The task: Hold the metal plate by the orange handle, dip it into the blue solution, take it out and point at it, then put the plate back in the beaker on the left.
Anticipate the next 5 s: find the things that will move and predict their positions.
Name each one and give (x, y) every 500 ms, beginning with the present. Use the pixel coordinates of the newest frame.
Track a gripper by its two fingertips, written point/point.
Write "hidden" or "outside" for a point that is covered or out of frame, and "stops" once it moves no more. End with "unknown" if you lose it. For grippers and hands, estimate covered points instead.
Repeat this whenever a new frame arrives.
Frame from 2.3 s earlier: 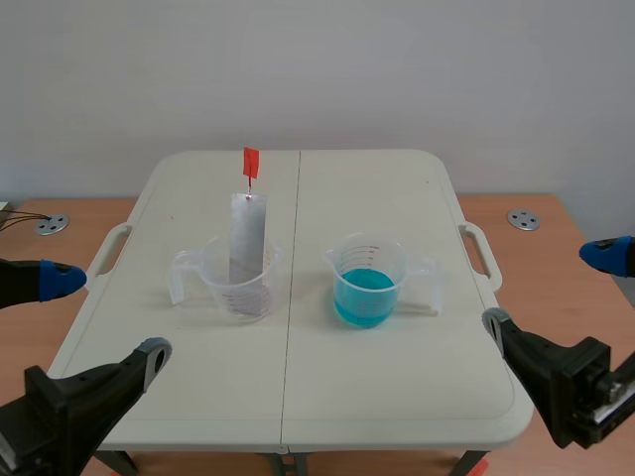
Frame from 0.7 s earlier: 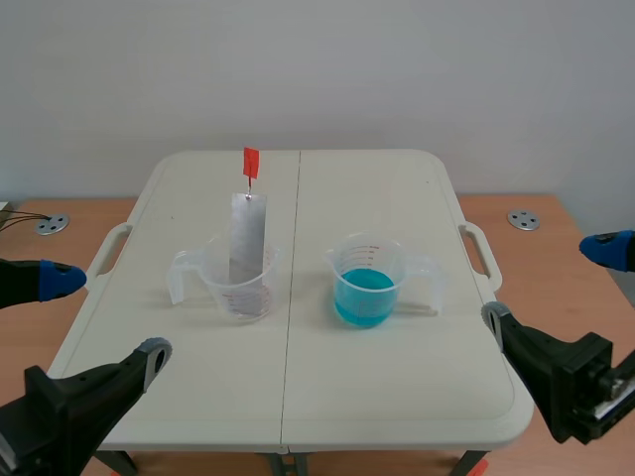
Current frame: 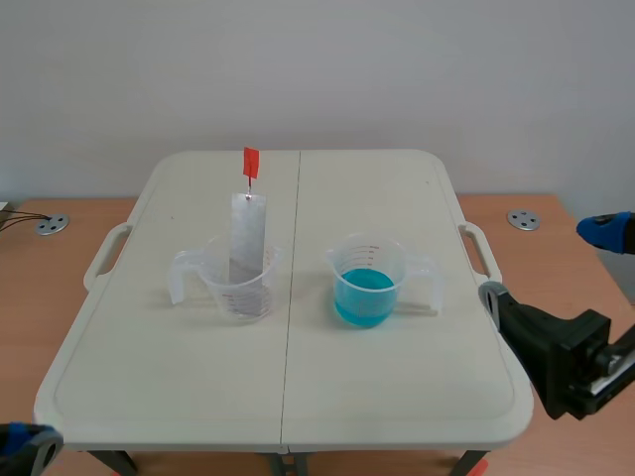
robot's left gripper: (59, 434)/(59, 434) outside outside outside outside outside outside outside stops
robot's right gripper: (503, 287)/(594, 235) (483, 238)/(573, 188) (410, 195)/(494, 147) (362, 187)/(440, 153) (305, 182)/(378, 153) (270, 166)/(341, 148) (254, 175)/(320, 158) (218, 180)/(283, 162) (195, 175)/(261, 156) (212, 180)/(251, 168) (230, 174)/(236, 172)

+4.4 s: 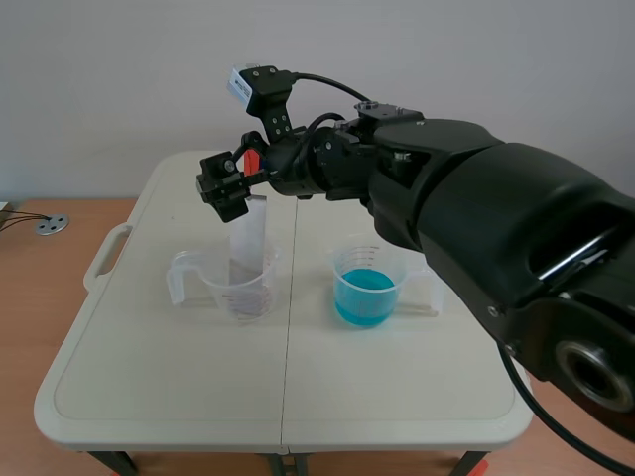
metal plate with orange handle: (247, 242) (242, 243) (232, 243) (222, 231) (226, 207) (221, 201) (229, 167) (268, 128) (338, 124) (391, 124) (396, 126)
robot's left gripper: outside outside outside outside outside outside outside outside outside (95, 315)/(95, 315) (238, 265)/(238, 265)
robot's right gripper: (208, 180)/(255, 166) (225, 176)/(240, 171) (219, 174)/(221, 173) (210, 176)/(211, 176) (210, 144)/(211, 143) (207, 135)/(208, 134) (202, 97)/(204, 96) (248, 41)/(250, 40) (339, 42)/(341, 41) (405, 41)/(406, 40) (411, 48)/(412, 47)

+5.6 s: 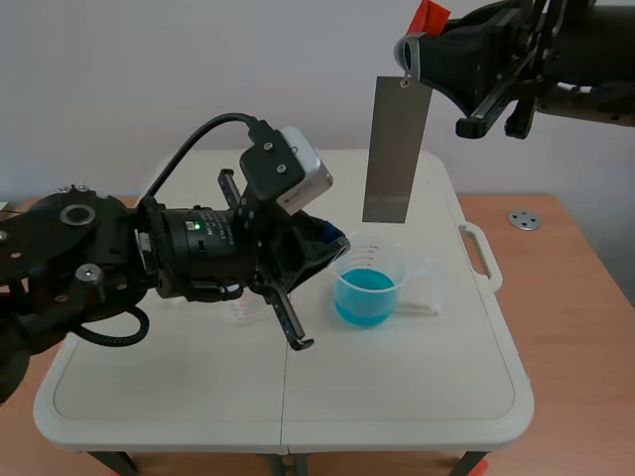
metal plate with orange handle: (398, 130) (398, 130) (398, 130) (398, 130) (398, 130) (396, 145) (391, 184) (387, 225) (371, 250) (367, 254) (367, 254)
robot's left gripper: (338, 245)/(338, 245) (355, 227)/(355, 227) (357, 225)/(357, 225) (294, 231)/(294, 231) (109, 303)/(109, 303) outside outside outside outside outside outside
robot's right gripper: (411, 48)/(412, 47) (411, 48)/(412, 47) (411, 48)/(412, 47) (411, 48)/(412, 47) (411, 48)/(412, 47) (411, 56)/(413, 55) (399, 117)/(400, 116) (393, 164)/(394, 164) (378, 193)/(379, 192) (370, 201)/(371, 200) (370, 201)/(371, 200)

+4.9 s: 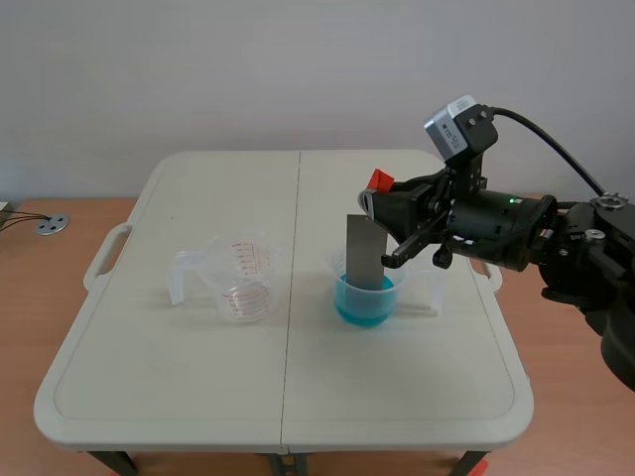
metal plate with orange handle: (367, 254) (367, 254) (367, 254) (367, 254) (368, 250) (369, 245) (376, 211) (371, 174) (365, 157) (362, 148) (367, 142)
robot's left gripper: outside outside outside outside outside outside outside outside (63, 375)/(63, 375) (164, 248)/(164, 248) (271, 235)/(271, 235)
robot's right gripper: (370, 201)/(371, 200) (370, 201)/(371, 200) (370, 201)/(371, 200) (370, 200)/(371, 199) (370, 198)/(371, 198) (369, 191)/(370, 191) (374, 156)/(376, 155) (377, 106)/(378, 105) (376, 79)/(377, 78) (368, 69)/(370, 68) (374, 65)/(375, 64)

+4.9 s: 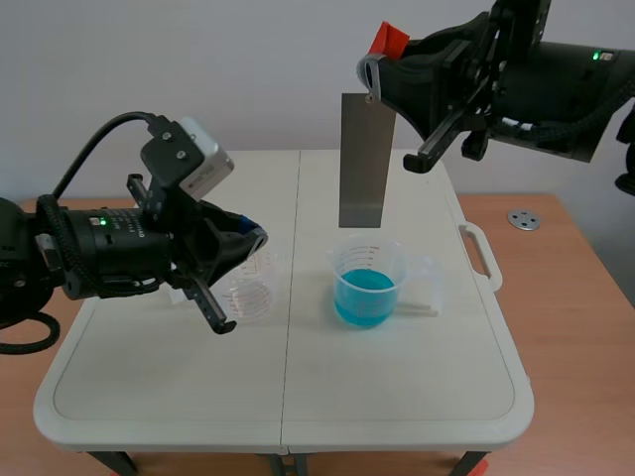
metal plate with orange handle: (367, 142) (365, 143) (364, 142) (363, 142) (362, 141) (362, 138) (342, 131) (298, 118) (255, 106) (229, 136) (222, 163)
robot's left gripper: (258, 237)/(258, 237) (308, 233)/(308, 233) (307, 234)/(307, 234) (298, 234)/(298, 234) (121, 244)/(121, 244) outside outside outside outside stops
robot's right gripper: (374, 65)/(375, 64) (374, 66)/(375, 65) (374, 66)/(375, 65) (374, 63)/(375, 62) (374, 64)/(375, 63) (374, 64)/(375, 63) (372, 33)/(373, 32) outside (251, 11)/(253, 10) (212, 54)/(214, 53) (207, 84)/(209, 83)

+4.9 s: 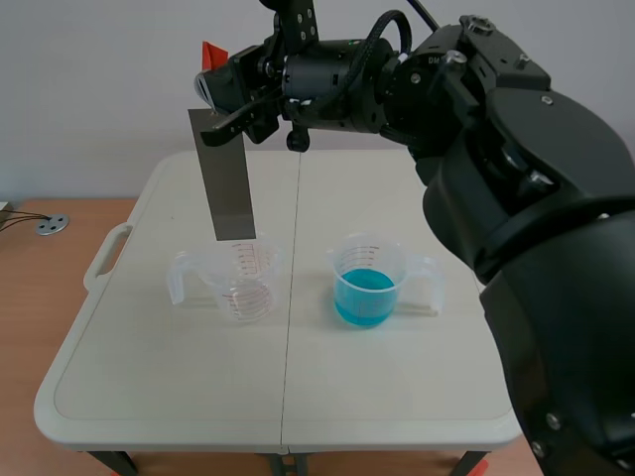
metal plate with orange handle: (224, 158) (217, 177) (227, 204) (230, 236) (237, 243) (243, 246) stops
robot's left gripper: outside outside outside outside outside outside outside outside outside/(81, 381) (79, 203)/(164, 273) (162, 203)/(240, 283)
robot's right gripper: (207, 83)/(209, 82) (203, 104)/(204, 103) (213, 137)/(214, 137) (223, 170)/(225, 170) (231, 190)/(233, 189) (228, 196)/(252, 187) (240, 173)/(304, 162) (286, 142)/(353, 124) (354, 188)/(424, 154) (399, 261)/(470, 214) (425, 277)/(507, 219)

